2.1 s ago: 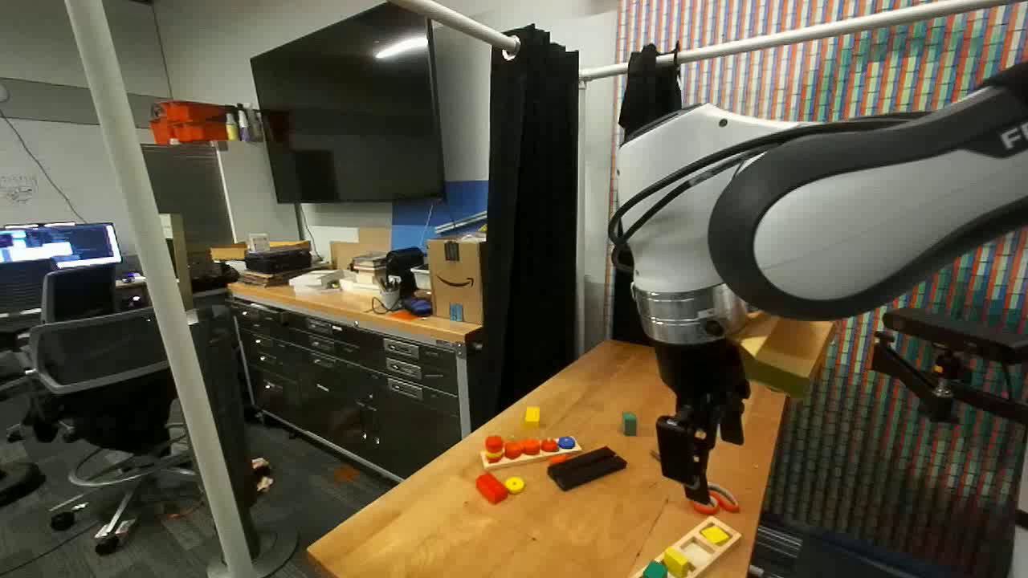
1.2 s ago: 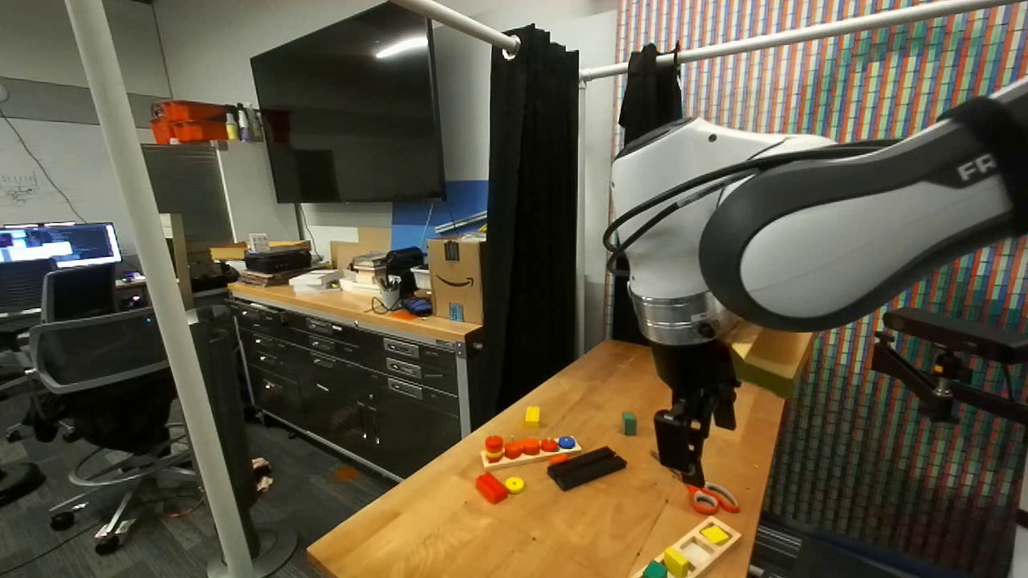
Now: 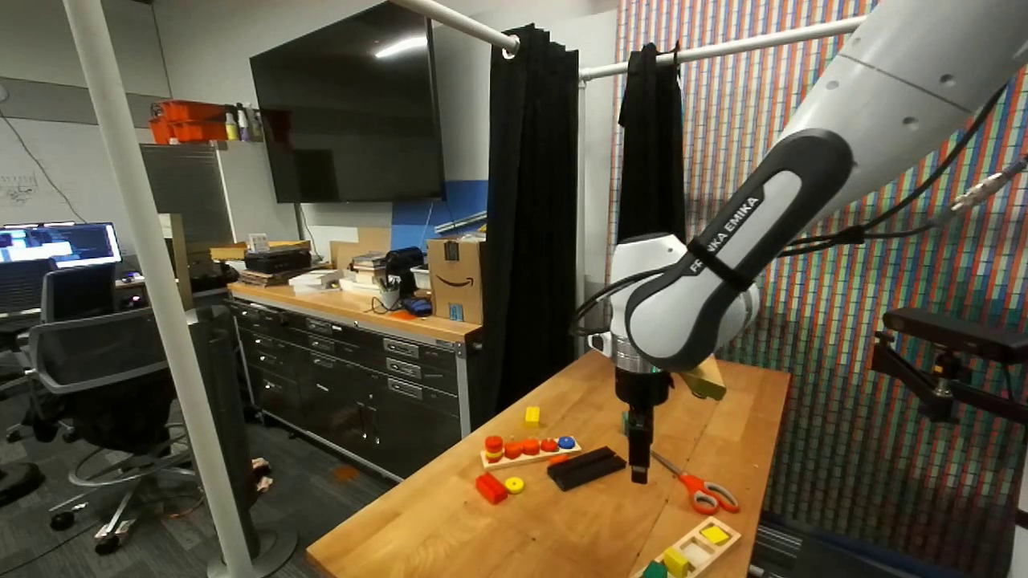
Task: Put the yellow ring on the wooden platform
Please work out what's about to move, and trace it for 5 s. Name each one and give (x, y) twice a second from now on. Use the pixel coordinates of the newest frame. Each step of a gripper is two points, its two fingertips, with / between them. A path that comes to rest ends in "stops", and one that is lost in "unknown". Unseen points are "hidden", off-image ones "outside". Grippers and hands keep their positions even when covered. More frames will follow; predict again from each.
gripper: (641, 443)/(640, 479) (603, 449)/(617, 478) (592, 451)/(611, 473) (570, 462)/(588, 487) (553, 468)/(570, 496) (542, 475)/(557, 503) (528, 476)/(542, 503) (518, 475)/(532, 501) stops

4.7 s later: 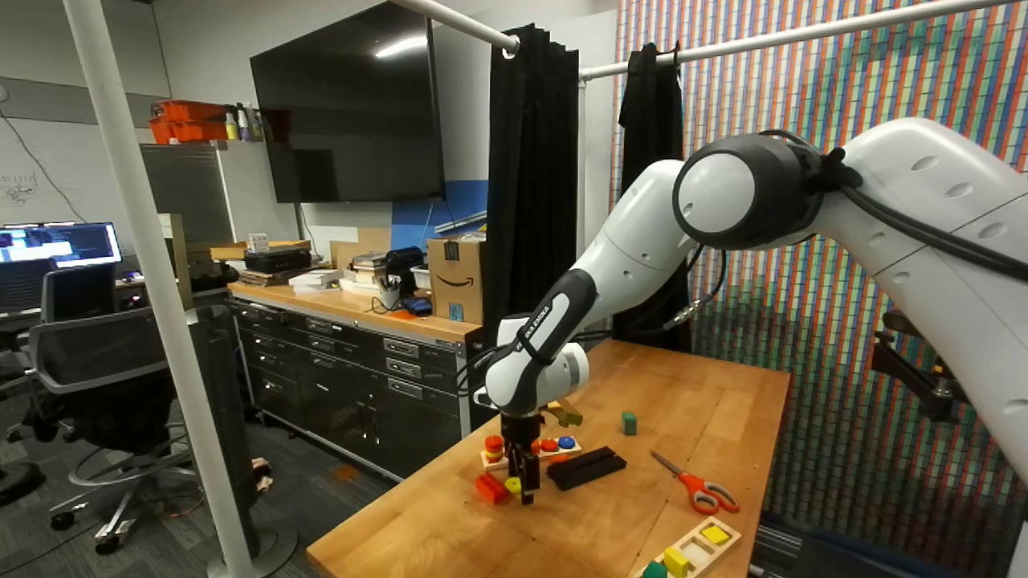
yellow ring: (514, 483) (511, 479) (507, 475) (504, 468) (496, 440) (511, 429) (521, 427) (522, 427) (514, 431) stops
gripper: (514, 476)/(528, 502) (514, 478)/(521, 492) (514, 479)/(520, 491) (506, 465)/(511, 477) (501, 434)/(502, 447) (516, 421)/(515, 435) (526, 419)/(524, 432) (528, 419)/(525, 431) (520, 426)/(516, 437) stops

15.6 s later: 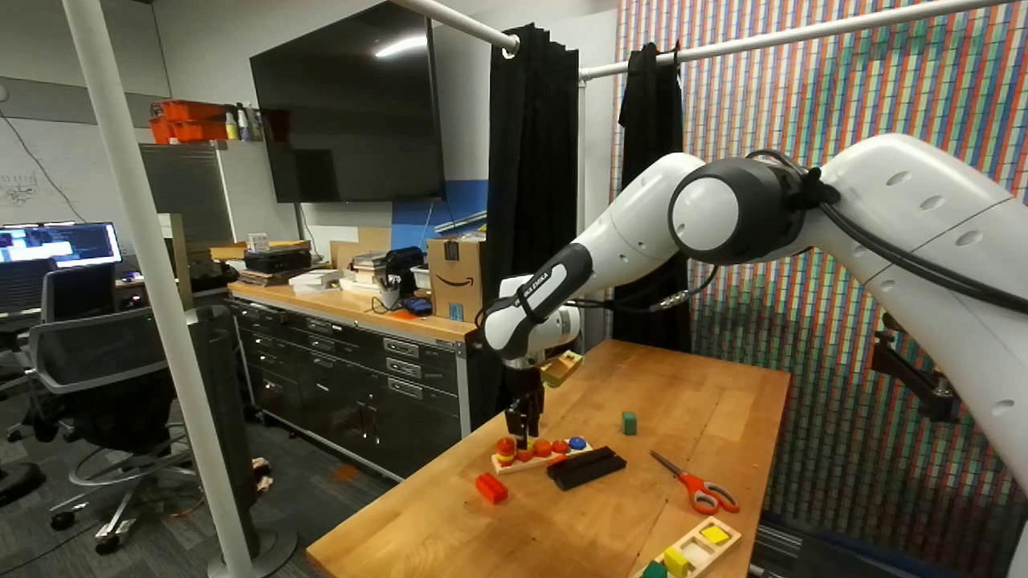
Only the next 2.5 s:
gripper: (534, 436)/(524, 447) (542, 424)/(524, 444) (539, 369)/(518, 393) (569, 323)/(545, 349) (633, 304)/(614, 326) (704, 292)/(702, 305)

